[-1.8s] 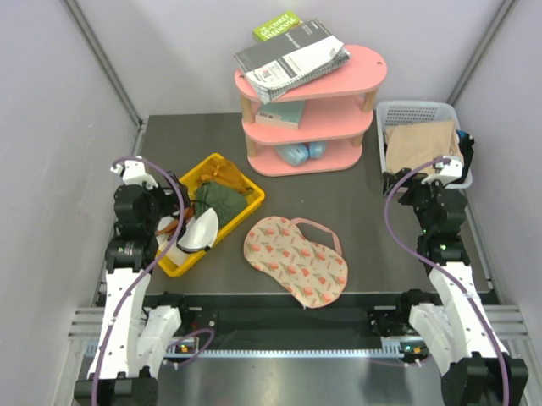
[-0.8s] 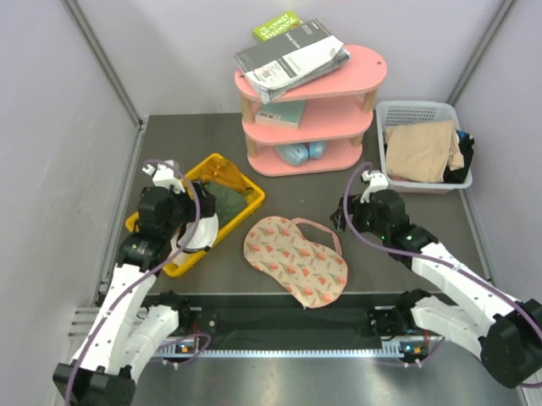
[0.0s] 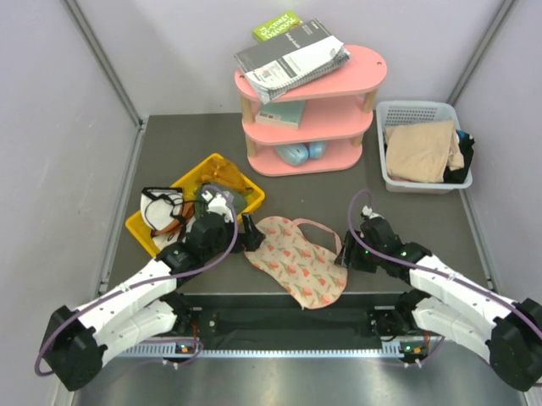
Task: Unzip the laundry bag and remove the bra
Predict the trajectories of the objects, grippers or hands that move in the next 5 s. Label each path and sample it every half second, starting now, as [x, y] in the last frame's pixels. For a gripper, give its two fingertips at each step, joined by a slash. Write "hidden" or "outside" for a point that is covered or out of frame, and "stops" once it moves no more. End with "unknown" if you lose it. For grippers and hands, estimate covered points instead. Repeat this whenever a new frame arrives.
pink floral laundry bag: [296, 261] [297, 256] [297, 236] [295, 222] [295, 222] [295, 221] [293, 221] [287, 222] [278, 222] stops
robot's left gripper: [240, 236]/[263, 235] [246, 243]/[268, 241] [249, 246]/[271, 248] [267, 239]/[290, 249] [303, 240]/[316, 258] [307, 243]/[317, 258] [313, 244]/[313, 244] [300, 225]/[300, 225] stops
robot's right gripper: [336, 262]/[351, 264] [335, 261]/[335, 261] [327, 211]/[327, 211] [317, 189]/[332, 190] [347, 176]/[367, 179] [354, 176]/[373, 180] [352, 187]/[372, 189] [322, 215]/[337, 208] [314, 228]/[326, 221] [314, 226]/[322, 221] [318, 223]/[318, 222]

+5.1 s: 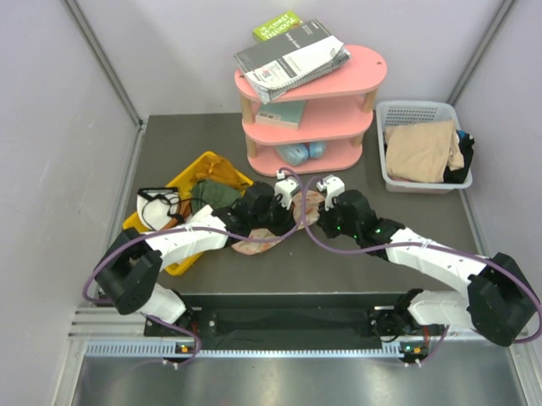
pink floral laundry bag: [276, 222] [280, 222] [291, 217] [296, 215] [287, 219] [284, 222] [284, 223] [284, 225] [285, 227] [291, 229] [301, 226]
robot's left gripper: [296, 226]/[296, 226] [293, 229]/[293, 229] [302, 227]/[302, 227] [295, 226]/[303, 233] [292, 234]/[303, 247] [301, 245]/[311, 257] [307, 252]/[307, 252] [303, 254]/[303, 254] [285, 248]/[298, 259] [255, 239]/[279, 243] [271, 230]/[293, 237]
robot's right gripper: [318, 221]/[319, 221] [332, 212]/[333, 212] [344, 219]/[344, 219] [339, 225]/[340, 225] [314, 246]/[315, 245] [314, 249]/[314, 249] [315, 251]/[315, 251] [322, 251]/[322, 251] [326, 249]/[327, 248] [326, 253]/[327, 253] [317, 266]/[317, 266]

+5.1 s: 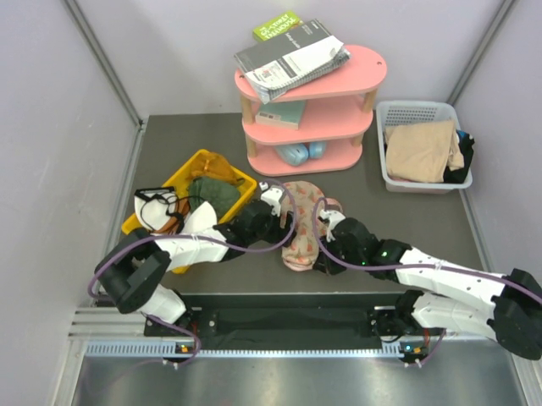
pink floral laundry bag: [303, 225] [304, 222] [304, 221] [304, 221] [303, 221] [303, 221] [302, 218] [301, 217] [317, 223] stops
robot's left gripper: [273, 225]/[295, 234] [263, 231]/[285, 236] [265, 253]/[283, 252] [272, 253]/[286, 251] [272, 256]/[285, 253] [279, 250]/[279, 250] [274, 244]/[274, 244] [267, 236]/[267, 236] [270, 224]/[278, 224] [254, 237]/[270, 235] [264, 246]/[274, 243]
robot's right gripper: [313, 267]/[314, 267] [305, 266]/[306, 266] [300, 266]/[300, 266] [299, 266]/[300, 266] [299, 266]/[300, 266] [299, 265]/[300, 265] [302, 263]/[303, 263] [304, 261]/[305, 261] [290, 265]/[291, 265] [284, 264]/[284, 264] [281, 264]/[282, 263]

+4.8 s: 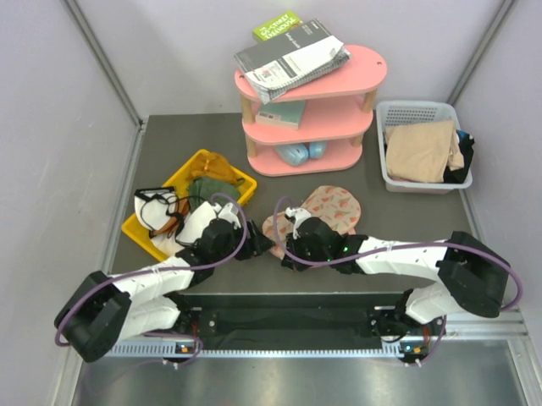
pink floral laundry bag: [314, 225] [314, 225] [314, 225] [313, 225] [318, 227] [319, 232] [315, 235] [313, 236] [313, 236] [314, 235] [319, 236]
robot's left gripper: [259, 247]/[274, 243] [271, 245]/[271, 245] [269, 243]/[269, 243] [265, 236]/[265, 236] [271, 225]/[271, 225] [256, 221]/[274, 218] [246, 233]/[263, 228] [267, 241]/[271, 239] [269, 239]/[269, 239] [268, 231]/[268, 231] [272, 222]/[273, 222]
robot's right gripper: [282, 263]/[282, 263] [281, 264]/[282, 263] [282, 263]/[283, 263] [291, 261]/[291, 261] [289, 258]/[289, 258] [282, 260]/[282, 259] [276, 258]/[277, 258] [275, 258]/[275, 258] [276, 259]/[276, 258] [286, 258]/[286, 258] [291, 256]/[291, 256]

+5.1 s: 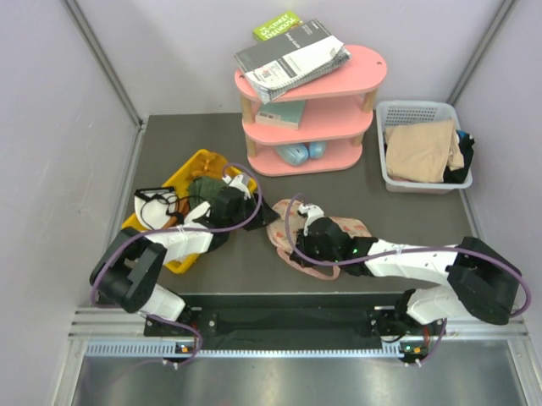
pink floral laundry bag: [320, 237] [310, 239] [308, 240] [308, 240] [309, 239] [311, 237] [312, 237] [308, 238] stops
robot's left gripper: [267, 219]/[279, 216] [254, 229]/[269, 224] [265, 239]/[274, 234] [270, 235]/[270, 235] [272, 229]/[272, 229] [275, 222]/[275, 222] [268, 217]/[281, 212] [268, 236]/[281, 231] [280, 244]/[289, 240] [286, 241]/[286, 241] [284, 236]/[284, 236]
robot's right gripper: [291, 257]/[291, 256] [276, 254]/[277, 254] [272, 253]/[272, 253] [272, 253]/[272, 253] [278, 250]/[278, 250] [292, 254]/[292, 254] [292, 256]/[292, 256] [287, 258]/[287, 257] stops

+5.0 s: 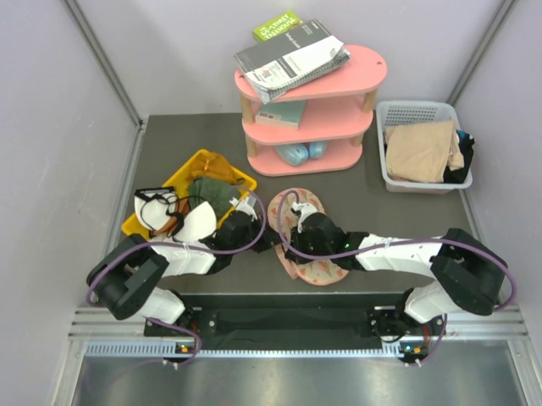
pink floral laundry bag: [307, 237] [301, 225] [299, 220] [297, 217] [296, 217] [296, 217] [296, 217] [296, 214] [296, 214] [293, 213] [291, 213]
robot's left gripper: [284, 238]/[284, 238] [278, 223]/[278, 223] [276, 214]/[280, 212] [267, 231]/[280, 225] [283, 241]/[288, 239] [287, 241]/[287, 241] [287, 239]/[287, 239] [284, 233]/[284, 233] [278, 232]/[287, 230] [263, 243]/[276, 238] [272, 246]/[273, 246]
robot's right gripper: [285, 255]/[286, 255] [287, 252]/[288, 251] [292, 256]/[292, 256] [290, 260]/[291, 260] [287, 260]/[288, 260] [287, 260]/[288, 260] [289, 257]/[289, 257] [301, 261]/[302, 261] [305, 263]/[305, 263] [288, 262]/[288, 262] [281, 261]/[281, 261]

